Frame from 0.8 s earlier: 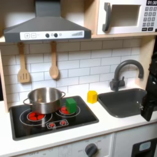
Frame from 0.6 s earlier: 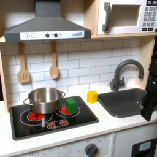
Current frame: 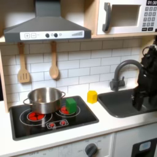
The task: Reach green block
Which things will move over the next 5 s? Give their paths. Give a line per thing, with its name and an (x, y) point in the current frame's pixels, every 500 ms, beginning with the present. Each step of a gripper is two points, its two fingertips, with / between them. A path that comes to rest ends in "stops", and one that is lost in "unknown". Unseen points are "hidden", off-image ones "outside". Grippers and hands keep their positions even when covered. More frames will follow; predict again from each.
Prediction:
gripper: (137, 108)/(150, 105) (124, 102)/(137, 100) (108, 99)/(121, 97) (96, 97)/(109, 94) (86, 93)/(99, 91) (78, 92)/(90, 90) (71, 96)/(83, 93) (65, 98)/(77, 96) (63, 101)/(75, 99) (67, 101)/(79, 99) (66, 103)/(78, 101)

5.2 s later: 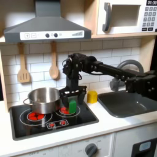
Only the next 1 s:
gripper: (66, 104)/(77, 102) (65, 107)/(77, 104) (66, 110)/(78, 108)

